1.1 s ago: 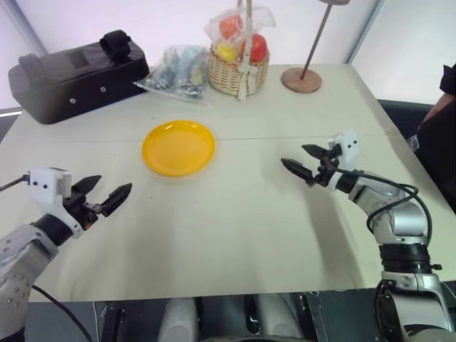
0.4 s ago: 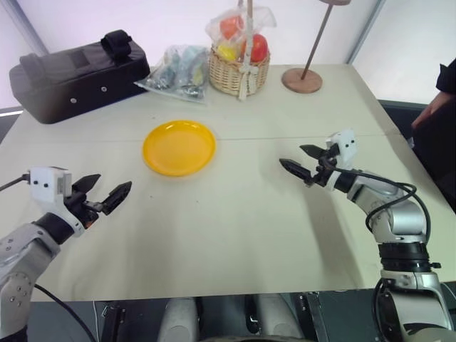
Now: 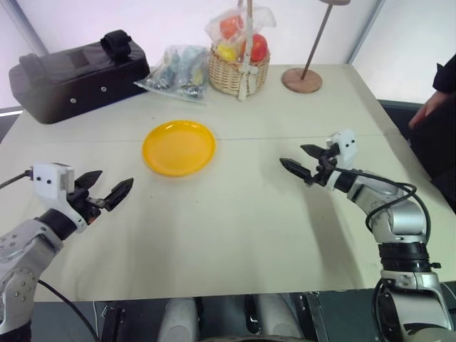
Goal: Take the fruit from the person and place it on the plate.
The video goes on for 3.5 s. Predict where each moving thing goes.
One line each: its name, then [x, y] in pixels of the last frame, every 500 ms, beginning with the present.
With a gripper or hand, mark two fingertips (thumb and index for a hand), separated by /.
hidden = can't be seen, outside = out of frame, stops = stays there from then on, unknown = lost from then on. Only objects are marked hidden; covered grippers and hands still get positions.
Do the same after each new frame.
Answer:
orange fruit: hidden [351, 87] [162, 100] [160, 107] [157, 110] [149, 110] [152, 122] [172, 143]
left gripper: [103, 170]/[133, 178] [102, 169]/[133, 177] [100, 168]/[131, 176] [104, 142]/[137, 152] [110, 111]/[144, 125] [133, 101]/[163, 113] [142, 110]/[170, 119] [166, 138]/[187, 143]
right gripper: [300, 146]/[279, 158] [301, 145]/[280, 158] [300, 146]/[279, 158] [285, 144]/[268, 163] [266, 143]/[254, 170] stops
person's hand: [415, 122]/[410, 127] [356, 75]/[331, 95] [158, 81]/[168, 109] [154, 88]/[166, 116] [150, 90]/[165, 118] [153, 92]/[169, 119] [244, 113]/[254, 122] [412, 120]/[417, 128]

